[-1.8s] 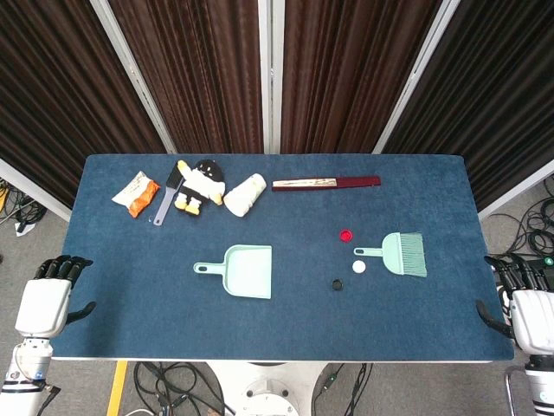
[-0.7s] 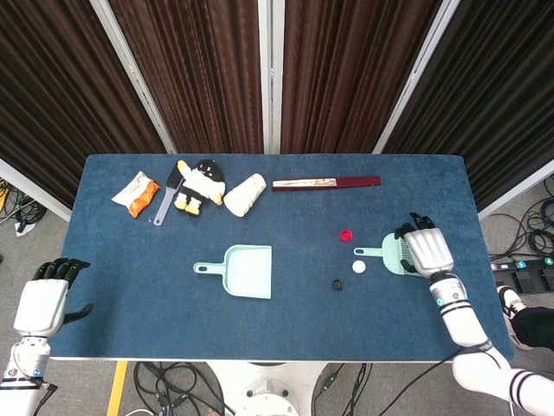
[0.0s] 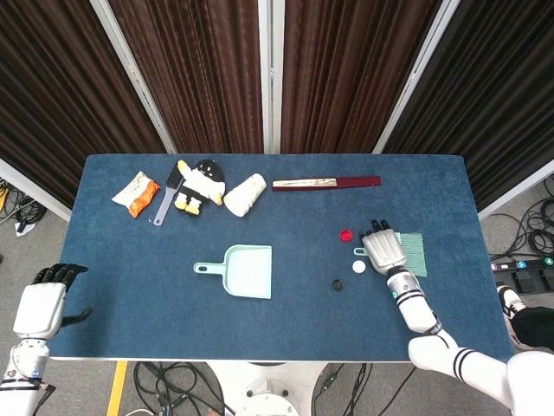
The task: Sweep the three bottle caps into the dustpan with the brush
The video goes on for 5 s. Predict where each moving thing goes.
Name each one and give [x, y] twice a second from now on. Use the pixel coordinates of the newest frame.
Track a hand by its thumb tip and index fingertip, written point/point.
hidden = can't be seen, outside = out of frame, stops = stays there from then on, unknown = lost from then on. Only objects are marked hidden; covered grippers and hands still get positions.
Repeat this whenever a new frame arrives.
mint green dustpan: [242, 270] [242, 270] [242, 270] [242, 270] [242, 270] [242, 270] [242, 270] [244, 269] [245, 260] [253, 263] [259, 265]
mint green hand brush: [399, 254] [399, 254] [399, 252] [400, 244] [415, 228] [419, 231] [426, 234] [427, 235] [414, 244] [389, 255] [364, 263]
left robot hand: [91, 310]/[87, 269] [87, 314]/[84, 272] [92, 310]/[89, 270] [120, 290]/[127, 250] [159, 274]/[165, 244] [194, 276]/[201, 253] [205, 276]/[212, 251] [207, 275]/[211, 252] [209, 270]/[210, 247] [216, 270]/[219, 249] [222, 271]/[225, 251]
right robot hand: [367, 255]/[361, 236] [364, 255]/[358, 237] [364, 255]/[357, 237] [373, 250]/[368, 231] [390, 225]/[385, 206] [395, 227]/[391, 208] [403, 230]/[401, 211] [404, 232]/[401, 213] [395, 240]/[391, 222] [373, 254]/[368, 235] [351, 265]/[346, 246]

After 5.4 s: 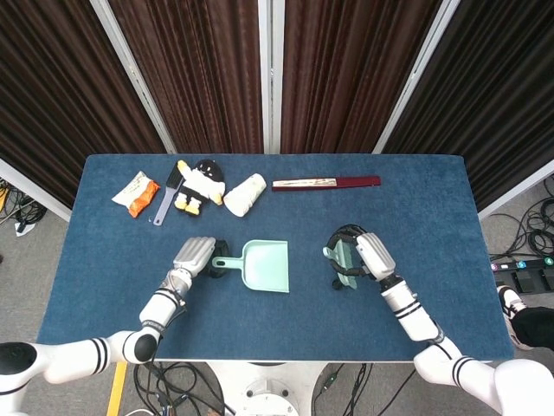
mint green dustpan: [261, 265] [267, 270] [276, 273] [276, 276] [276, 279] [277, 277] [276, 268] [276, 256] [277, 254] [279, 256] [280, 259]
mint green hand brush: [343, 263] [314, 263] [296, 263] [312, 273] [319, 279] [306, 274] [312, 253] [351, 222] [348, 227] [329, 241] [304, 250]
white bottle cap: hidden [308, 270] [274, 274] [269, 275] [269, 277] [269, 276] [268, 266] [267, 255] [269, 255] [270, 257] [271, 259]
black bottle cap: [338, 284] [318, 288] [311, 293] [313, 293] hidden hidden hidden [309, 262] stops
left robot hand: [223, 272]/[226, 251] [230, 277]/[233, 257] [239, 280]/[243, 259] [239, 281]/[242, 260] [240, 283]/[243, 262] [241, 282]/[244, 262] [240, 275]/[242, 255] [240, 268]/[242, 247] [242, 267]/[243, 247] [244, 269]/[244, 249] [244, 272]/[245, 251]
right robot hand: [332, 263]/[329, 246] [306, 262]/[304, 246] [288, 263]/[286, 246] [306, 272]/[305, 254] [311, 279]/[309, 262] [295, 274]/[294, 258] [302, 252]/[301, 235] [344, 218]/[344, 201] [340, 222]/[339, 206] [320, 237]/[318, 220] [293, 250]/[291, 234]

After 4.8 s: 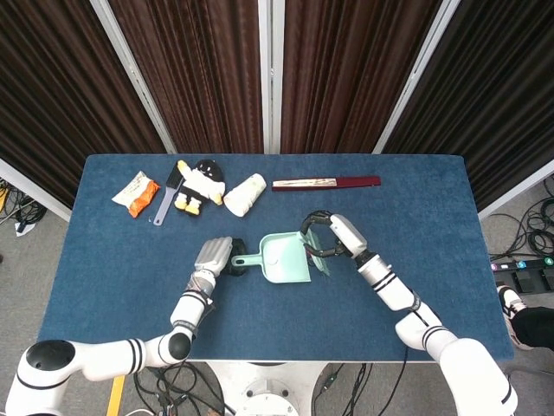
mint green hand brush: [315, 250] [292, 251] [320, 242] [304, 256] [305, 257] [302, 257] [292, 251] [319, 243] [364, 242] [367, 245] [367, 246]
black bottle cap: [313, 261] [310, 262] [307, 263] hidden [297, 270] [298, 270] hidden [291, 269] stops
red bottle cap: hidden [311, 252] [311, 251] hidden [294, 258] [295, 259] hidden [287, 258] stops
left robot hand: [244, 271]/[245, 250] [245, 273]/[246, 252] [243, 273]/[246, 252] [243, 274]/[247, 253] [242, 276]/[246, 255] [243, 276]/[247, 256] [244, 277]/[246, 257] [241, 277]/[243, 251] [239, 276]/[243, 233] [213, 258]/[211, 210] [131, 258]/[124, 215]
right robot hand: [306, 246]/[303, 230] [280, 254]/[277, 239] [308, 242]/[305, 225] [288, 254]/[286, 238] [290, 253]/[288, 237] [286, 253]/[285, 237] [277, 250]/[276, 234] [301, 247]/[298, 229] [341, 251]/[334, 232] [347, 257]/[333, 232] [399, 240]/[396, 197]

